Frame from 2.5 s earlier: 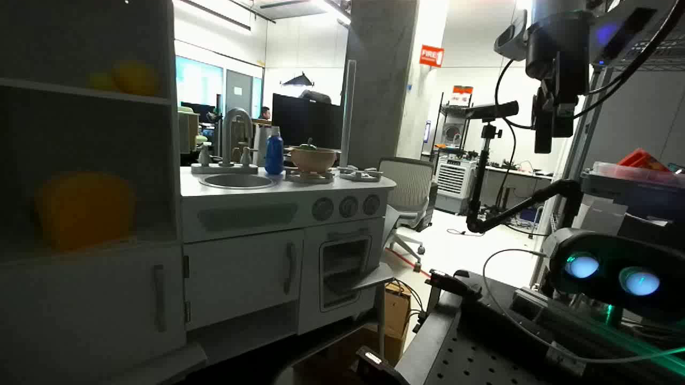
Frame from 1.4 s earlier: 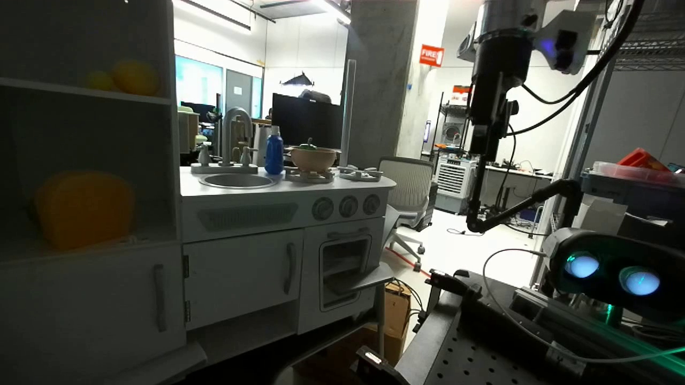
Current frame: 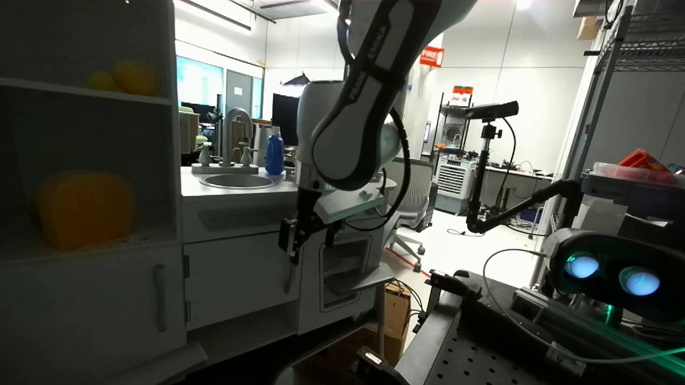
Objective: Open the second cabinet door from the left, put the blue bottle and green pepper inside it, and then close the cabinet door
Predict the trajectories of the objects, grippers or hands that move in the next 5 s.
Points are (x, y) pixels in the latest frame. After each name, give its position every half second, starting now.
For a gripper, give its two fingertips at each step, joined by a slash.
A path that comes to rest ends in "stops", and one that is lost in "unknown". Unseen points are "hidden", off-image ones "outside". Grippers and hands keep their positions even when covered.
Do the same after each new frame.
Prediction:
white cabinet door: (243, 276) (243, 276) (243, 276) (243, 276) (243, 276) (243, 276) (243, 276) (242, 278) (242, 281) (242, 286) (241, 295)
gripper: (329, 246)/(298, 261) (315, 253)/(284, 270) (316, 266)/(284, 281) (312, 259)/(279, 272) (310, 255)/(277, 268) (305, 257)/(280, 267) (294, 260)/(288, 262) (295, 262)/(289, 264) (299, 269)/(292, 271) (300, 278)/(293, 279) (295, 295)/(286, 295)

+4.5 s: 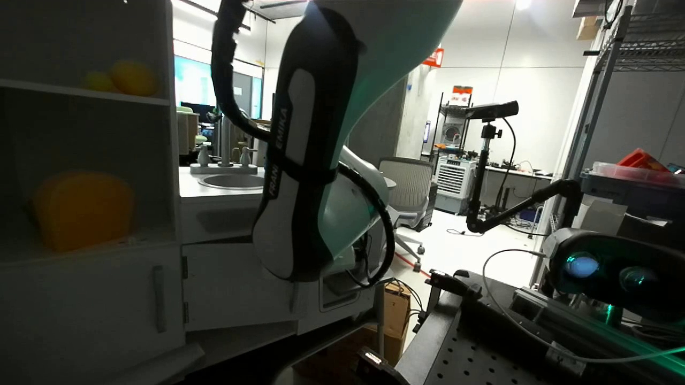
white cabinet door: (242, 286) (241, 294) (233, 305) (219, 316) (205, 327) (199, 332) stops
gripper: (300, 278)/(293, 279) (296, 293)/(287, 294) (282, 310)/(273, 310) (187, 369)/(131, 383) (84, 380)/outside (77, 273)/outside (199, 161)/(120, 180) (279, 130)/(239, 138) (297, 113)/(265, 116) (287, 119)/(254, 120) (284, 129)/(250, 130)

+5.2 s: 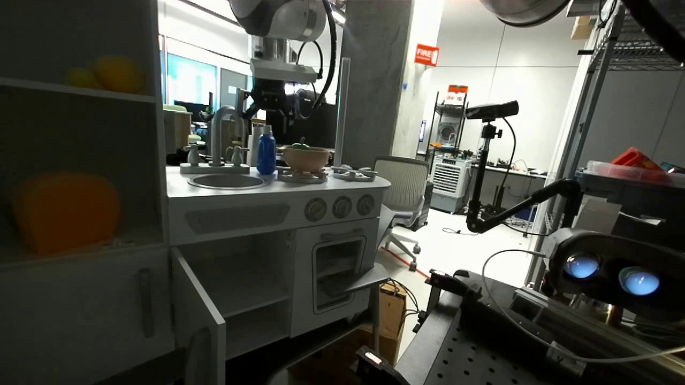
blue bottle: (267, 152) (267, 152) (267, 152) (266, 151) (265, 151) (260, 138) (251, 117) (231, 93) (260, 87) (308, 84) (339, 87)
gripper: (286, 133)/(253, 134) (289, 140)/(257, 141) (286, 142)/(253, 142) (284, 144)/(252, 144) (275, 147)/(257, 147) (273, 142)/(256, 142) (259, 113)/(242, 111) (237, 87)/(217, 83) (259, 88)/(245, 84) (307, 82)/(300, 74) (329, 87)/(327, 74)

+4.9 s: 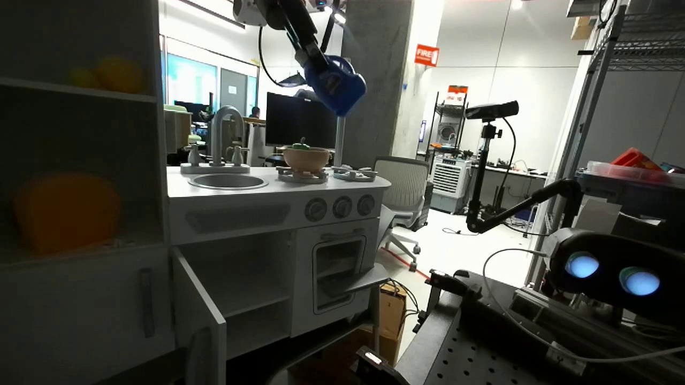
blue bottle: (336, 84) (356, 103) (364, 107) (386, 124) (375, 156) (355, 190) (339, 213) (324, 235) (313, 253) (301, 271) (290, 278)
gripper: (327, 84)/(324, 72) (346, 106)/(344, 93) (353, 110)/(352, 99) (373, 125)/(374, 115) (366, 151)/(366, 150) (348, 179)/(344, 185) (330, 203)/(322, 214) (323, 218)/(314, 231) (314, 241)/(304, 255) (303, 257)/(291, 272) (280, 259)/(265, 273)

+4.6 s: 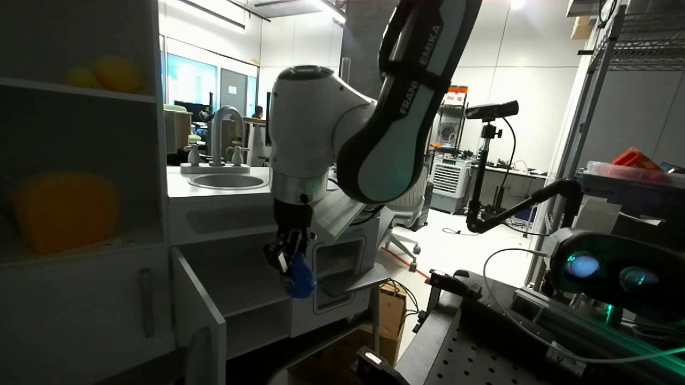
blue bottle: (299, 275) (287, 279) (276, 282) (265, 285) (259, 280) (255, 276) (255, 278) hidden hidden hidden hidden
gripper: (300, 259)/(287, 273) (275, 258)/(260, 272) (263, 264)/(247, 279) (266, 270)/(251, 285) (263, 263)/(248, 276) (256, 254)/(240, 267) (257, 259)/(243, 273) (257, 260)/(244, 274) (260, 255)/(232, 283) (257, 256)/(229, 284) (243, 259)/(213, 288)

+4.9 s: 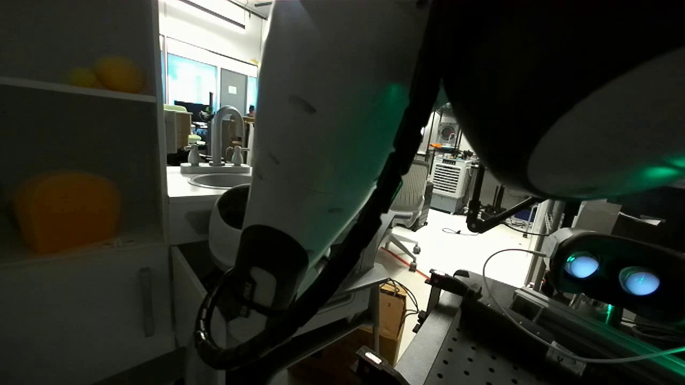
gripper: (245, 259)/(216, 287) (240, 259)/(210, 289) (238, 263)/(205, 291) (242, 268)/(207, 296) (253, 247)/(220, 274) (283, 196)/(254, 216) (310, 125)/(288, 136) (322, 94)/(307, 96) (326, 111)/(313, 115) (322, 130)/(309, 136) (319, 137)/(306, 143)

